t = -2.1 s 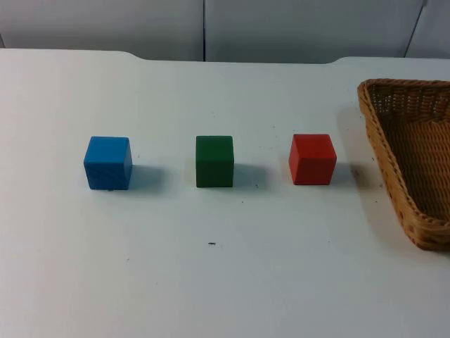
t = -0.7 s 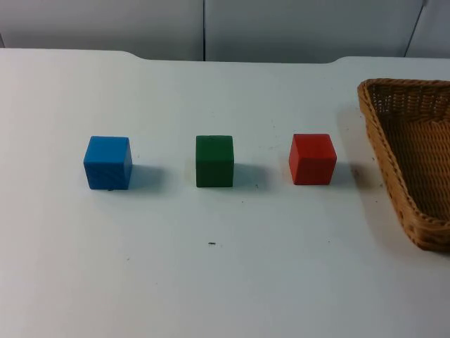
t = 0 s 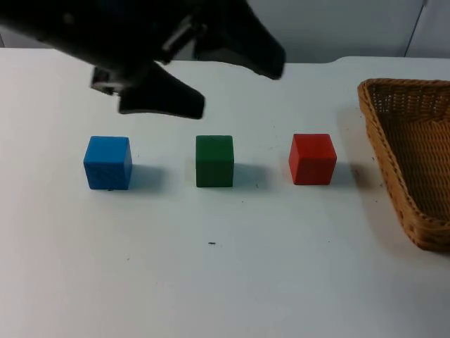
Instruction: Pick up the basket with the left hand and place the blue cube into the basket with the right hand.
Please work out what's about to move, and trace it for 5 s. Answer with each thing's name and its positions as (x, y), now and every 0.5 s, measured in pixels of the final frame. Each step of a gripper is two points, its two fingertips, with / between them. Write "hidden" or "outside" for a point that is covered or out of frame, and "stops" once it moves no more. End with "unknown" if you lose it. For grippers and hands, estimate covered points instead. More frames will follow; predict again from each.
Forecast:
wicker basket: (430, 161) (430, 161) (430, 161) (430, 161) (430, 161) (433, 161) (438, 161) (447, 147) (424, 99) (308, 74) (141, 72)
robot's left gripper: (205, 104)/(266, 71) (320, 149)/(392, 123) (361, 194)/(434, 174) (390, 204)/outside (396, 204)/outside (399, 214)/outside (416, 208)/(446, 201) (426, 201)/(435, 198) (406, 121)/(416, 116) (207, 67)/(216, 62) (24, 95)/(32, 89)

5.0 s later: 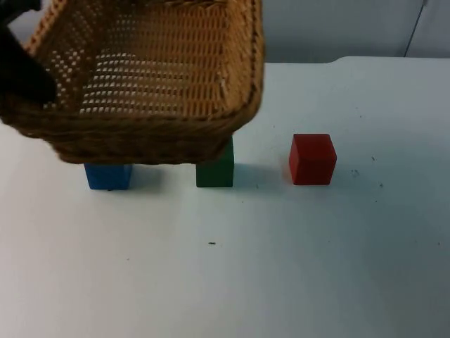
wicker basket: (141, 72) (58, 107) (21, 103) (18, 120) (10, 130) (4, 111) (4, 108) stops
blue cube: (108, 163) hidden (108, 163) (108, 163) (108, 163) (108, 163) (108, 163) (108, 163) (108, 163) (105, 164) (101, 127)
robot's left gripper: (24, 95)/(32, 89) outside outside outside outside stops
robot's right gripper: outside outside outside outside outside (150, 79)/(186, 34) (134, 141)/(161, 93) (117, 183)/(142, 135) (98, 198)/(126, 154) (107, 181)/(124, 157) (107, 178)/(125, 155)

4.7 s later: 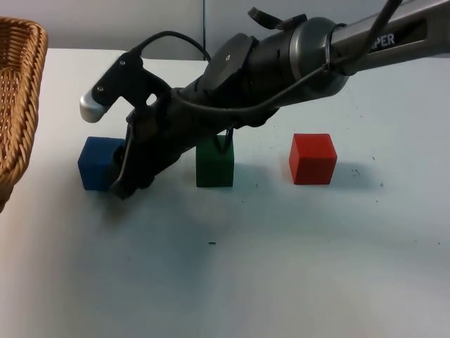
wicker basket: (4, 106) (5, 105) (4, 101) (7, 100) (15, 108) (20, 112) (22, 112) (24, 112) (28, 113) (35, 138) (36, 153)
blue cube: (103, 164) (99, 103) (105, 31) (44, 14) hidden hidden hidden (1, 102) (3, 107) (14, 132) (18, 148)
robot's right gripper: (107, 179)/(124, 155) (100, 146)/(121, 124) (124, 33)/(151, 11) outside outside outside outside outside outside outside outside

